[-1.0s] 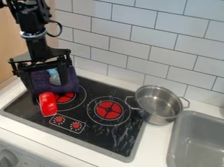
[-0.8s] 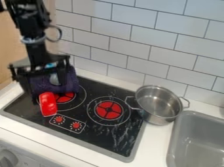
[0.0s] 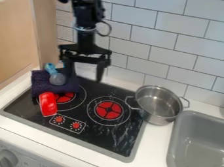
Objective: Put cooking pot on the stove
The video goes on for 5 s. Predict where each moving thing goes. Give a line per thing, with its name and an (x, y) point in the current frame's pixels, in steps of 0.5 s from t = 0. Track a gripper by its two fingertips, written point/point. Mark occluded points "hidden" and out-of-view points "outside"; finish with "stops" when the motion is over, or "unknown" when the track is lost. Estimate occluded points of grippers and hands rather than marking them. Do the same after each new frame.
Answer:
silver cooking pot: (158, 105) (158, 105) (158, 105) (158, 105) (159, 106) (164, 107) (169, 105) (163, 104) (156, 104) (133, 100) (109, 106)
black robot gripper: (69, 77)/(98, 82) (93, 75)/(120, 82) (112, 74)/(137, 83) (129, 84)/(153, 93) (139, 93)/(163, 102) (142, 99)/(162, 105) (143, 99)/(151, 100) (137, 96)/(144, 97) (131, 93)/(137, 94) (106, 90)/(113, 92) (83, 98)/(89, 100)

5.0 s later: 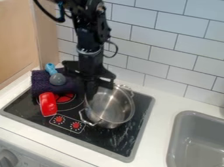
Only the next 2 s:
silver cooking pot: (109, 106) (100, 106) (95, 107) stops
red toy sushi: (48, 104) (48, 104) (48, 104) (44, 105) (43, 105)
black robot gripper: (83, 98)/(89, 100) (73, 100)/(81, 102) (67, 101)/(77, 104) (56, 99)/(79, 106) (60, 75)/(87, 86)

